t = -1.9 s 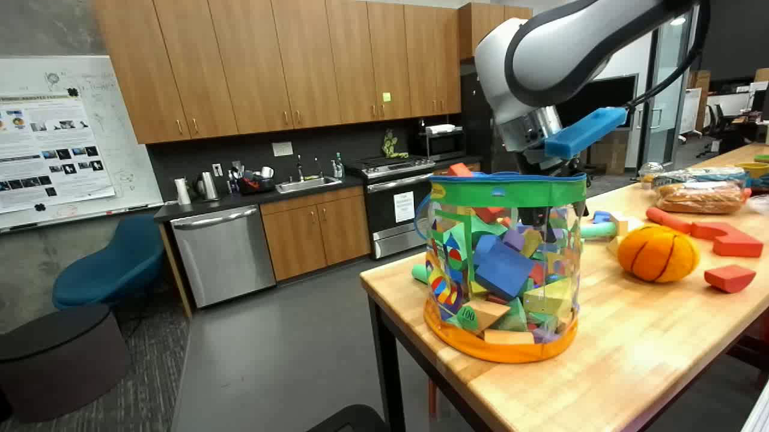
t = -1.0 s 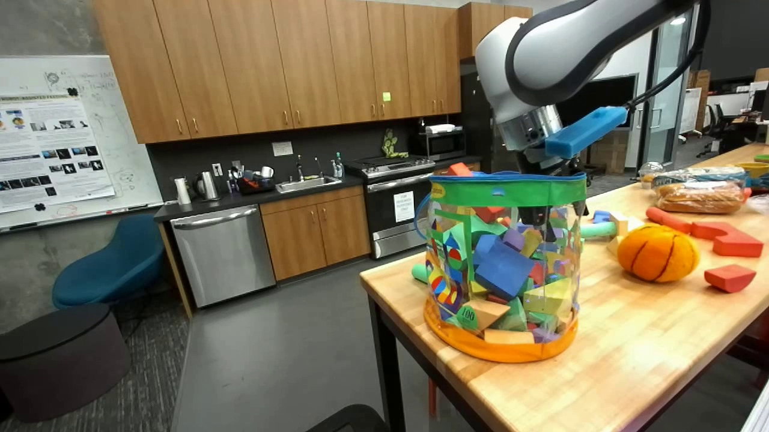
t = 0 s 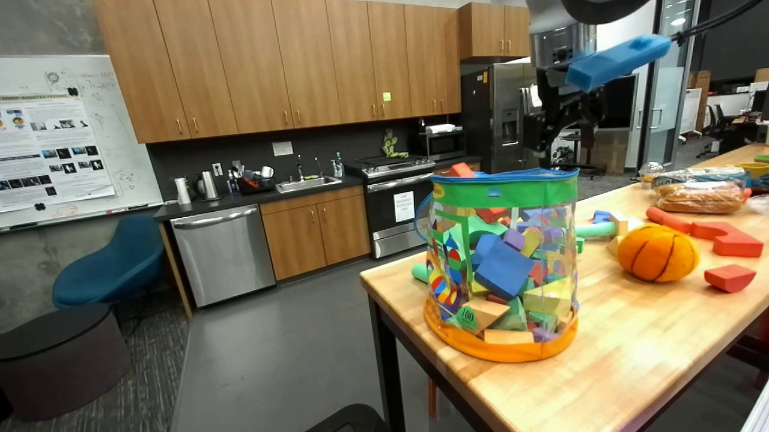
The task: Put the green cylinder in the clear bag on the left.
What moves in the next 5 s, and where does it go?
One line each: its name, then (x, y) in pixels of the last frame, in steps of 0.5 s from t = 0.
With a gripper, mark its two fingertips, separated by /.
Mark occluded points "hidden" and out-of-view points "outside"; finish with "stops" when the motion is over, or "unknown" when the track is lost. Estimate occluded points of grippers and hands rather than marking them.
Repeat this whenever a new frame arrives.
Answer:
gripper: (584, 150)/(546, 169) (603, 136)/(559, 144) (618, 139)/(573, 137) (639, 172)/(595, 168) (665, 208)/(624, 204) (664, 208)/(623, 204) (659, 204)/(619, 198) (631, 185)/(594, 179) (628, 191)/(590, 187) (627, 194)/(588, 190) (625, 197)/(587, 193)

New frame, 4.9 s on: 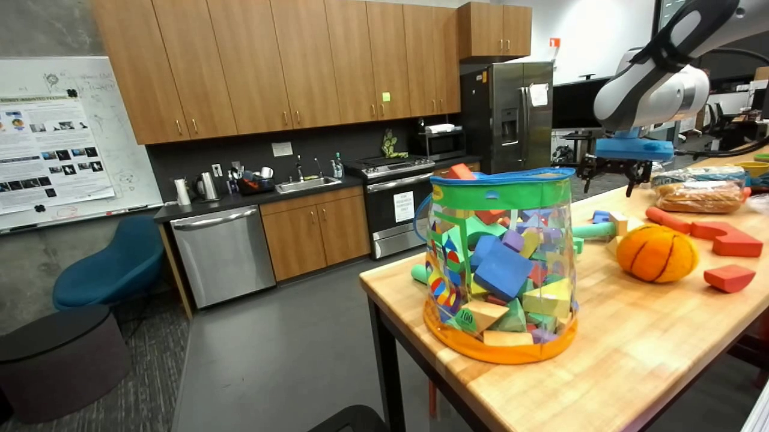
green foam cylinder: (594, 230) (594, 230) (591, 229) (590, 228) (585, 226) (582, 224) (579, 215) (571, 174) (558, 134) (529, 113) (503, 119)
tan rectangular block: (619, 227) (619, 227) (620, 228) (619, 229) (614, 229) (610, 226) (607, 217) (601, 176) (589, 134) (562, 111) (537, 115)
gripper: (626, 196)/(587, 192) (628, 208)/(590, 204) (651, 221)/(613, 217) (641, 222)/(605, 216) (624, 218)/(604, 214) (617, 217)/(608, 215) (614, 207)/(605, 206) (608, 167)/(599, 165) (594, 124)/(585, 122) (565, 98)/(556, 96) (531, 93)/(523, 91)

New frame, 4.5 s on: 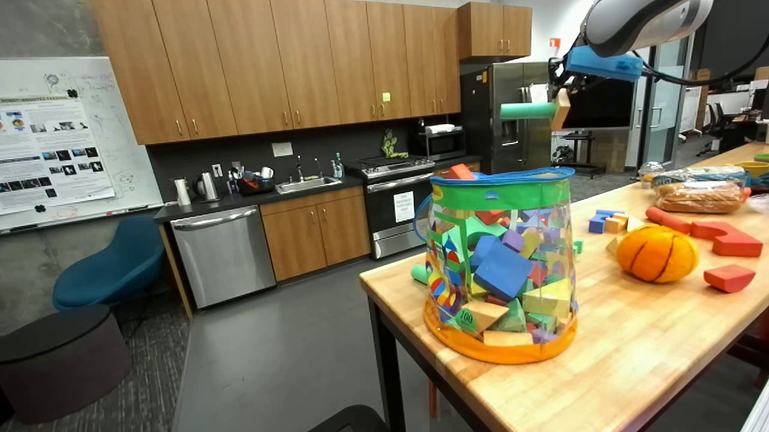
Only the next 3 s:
green foam cylinder: (527, 112) (501, 119) (474, 127) (452, 138) (495, 195) (518, 226) (518, 226)
tan rectangular block: (560, 109) (535, 116) (510, 122) (489, 132) (519, 190) (536, 221) (536, 221)
gripper: (563, 97)/(554, 96) (530, 93)/(521, 91) (505, 94)/(496, 93) (484, 112)/(475, 112) (491, 115)/(474, 116) stops

